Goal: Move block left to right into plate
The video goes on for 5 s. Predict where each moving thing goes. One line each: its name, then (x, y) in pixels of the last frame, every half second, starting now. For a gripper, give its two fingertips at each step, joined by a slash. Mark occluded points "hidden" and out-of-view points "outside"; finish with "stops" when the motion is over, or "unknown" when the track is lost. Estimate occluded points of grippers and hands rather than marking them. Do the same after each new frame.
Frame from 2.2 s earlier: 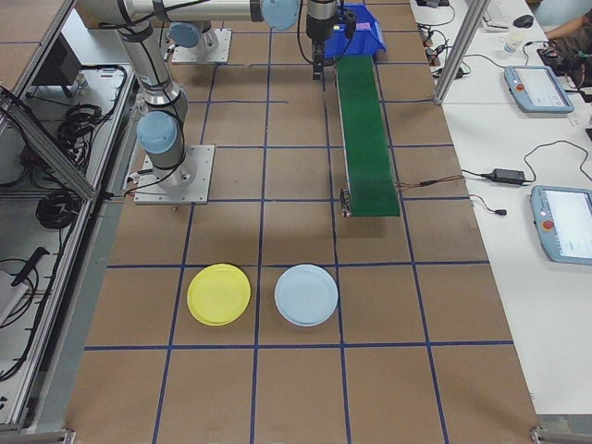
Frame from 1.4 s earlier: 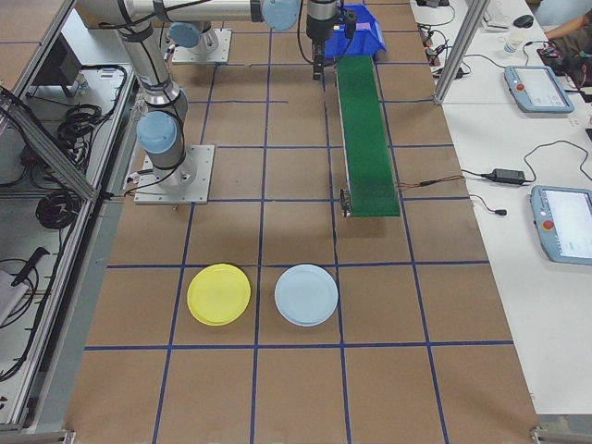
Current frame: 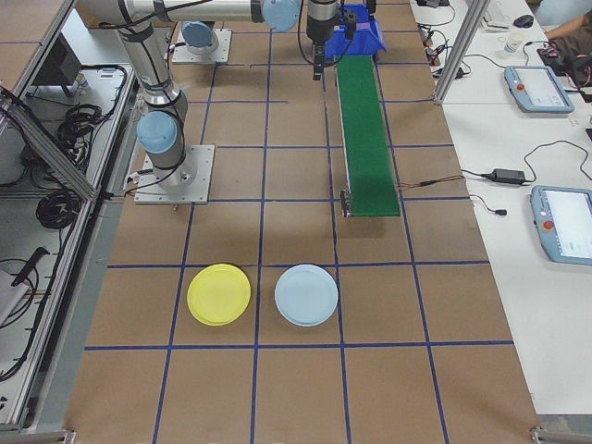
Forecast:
purple block: (363, 30) (363, 30) (363, 30) (363, 28) (363, 18) (363, 9) (359, 31) (358, 46) (356, 61) (357, 67) (358, 72)
robot's left gripper: (371, 9)/(373, 20) (372, 20)/(375, 31) (369, 27)/(371, 38) (366, 37)/(367, 43) (367, 32)/(368, 38) (366, 14)/(368, 21) (362, 33)/(363, 41) (359, 53)/(360, 66) (359, 52)/(360, 65) (355, 32)/(356, 45) (351, 13)/(352, 25)

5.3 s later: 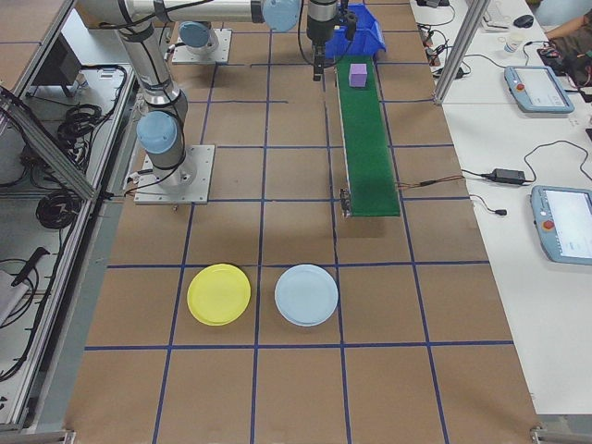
purple block: (358, 75) (359, 80) (360, 86) (360, 91) (361, 97) hidden hidden hidden hidden (365, 131) (366, 137)
robot's left gripper: (345, 9)/(345, 19) (336, 15)/(336, 25) (338, 23)/(338, 33) (336, 29)/(336, 38) (337, 29)/(337, 38) (338, 26)/(338, 35) (338, 23)/(338, 33) (336, 27)/(336, 36) (336, 30)/(336, 39) stops
robot's right gripper: (317, 61)/(317, 80) (317, 61)/(317, 80) (321, 59)/(321, 79) (343, 62)/(344, 86) (364, 99)/(364, 125) (373, 120)/(375, 147) (381, 129)/(383, 156) (380, 134)/(382, 160) stops

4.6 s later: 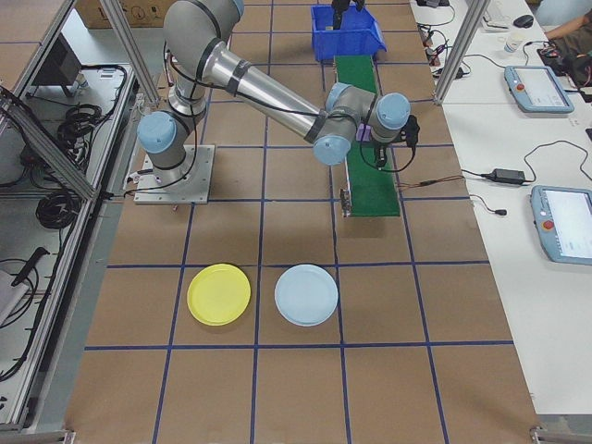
purple block: (365, 131) (366, 138) (368, 144) (368, 150) (369, 157) (367, 167) (364, 181) (361, 194) (346, 221) (319, 261) (308, 278)
yellow block: (333, 32) (333, 32) (334, 31) (338, 26) (347, 17) (351, 21) (353, 36) (354, 52) (355, 61) (356, 66) (357, 72)
robot's left gripper: (336, 32)/(336, 41) (336, 35)/(335, 43) (335, 37)/(335, 43) (340, 31)/(340, 37) (348, 15)/(348, 21) (357, 19)/(358, 26) (358, 46)/(359, 53) (358, 51)/(359, 64) (360, 33)/(360, 46) outside/(337, 6) outside
robot's right gripper: (376, 135)/(378, 161) (376, 135)/(377, 161) (375, 135)/(376, 161) (377, 137)/(376, 163) (378, 141)/(377, 167) (377, 149)/(376, 173) (371, 174)/(371, 180) (370, 181)/(370, 186) (345, 229)/(346, 234) (319, 261)/(321, 273) (309, 267)/(312, 296)

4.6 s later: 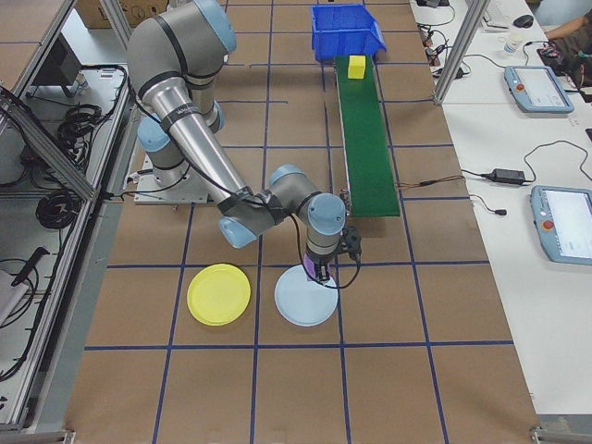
purple block: (314, 267) (307, 280) (304, 285) stops
yellow block: (356, 67) (357, 73) (358, 78) (359, 83) hidden hidden hidden hidden hidden (364, 124) (364, 129)
robot's left gripper: outside/(332, 2) outside outside outside outside outside outside outside outside outside outside
robot's right gripper: (317, 262)/(319, 277) (308, 269)/(311, 298) (308, 267)/(310, 296) (332, 218)/(337, 245) (359, 152)/(360, 178) (374, 125)/(372, 151) (374, 126)/(372, 152) (373, 128)/(371, 153) stops

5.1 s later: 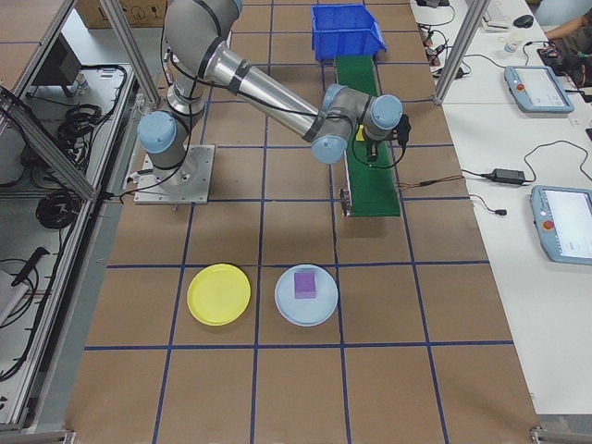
yellow block: (364, 130) (365, 136) (366, 143) (367, 149) (365, 155) (363, 160) (354, 171) (308, 209) (261, 247) (220, 280) (219, 282)
robot's right gripper: (370, 130)/(370, 155) (370, 130)/(370, 155) (370, 130)/(369, 155) (373, 135)/(370, 160) (375, 148)/(372, 172) (370, 163)/(370, 170) (363, 168)/(364, 174) (320, 204)/(321, 212) (258, 256)/(257, 264) (230, 273)/(228, 282) (226, 270)/(219, 297)

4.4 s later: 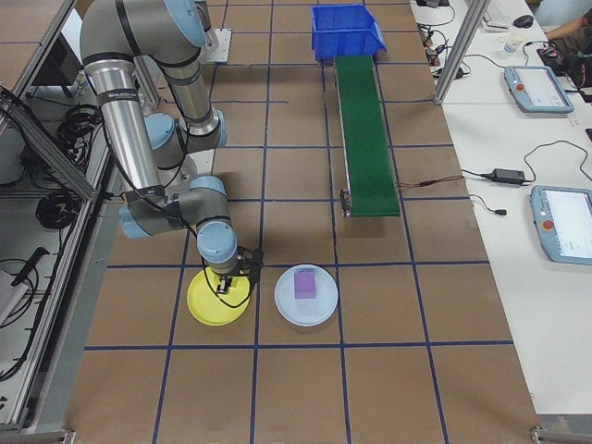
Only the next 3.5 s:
robot's right gripper: (231, 272)/(229, 281) (226, 271)/(219, 296) (228, 271)/(220, 301) (241, 251)/(235, 281) (288, 184)/(289, 211) (316, 113)/(316, 134) (317, 56)/(316, 76) (305, 52)/(305, 69)

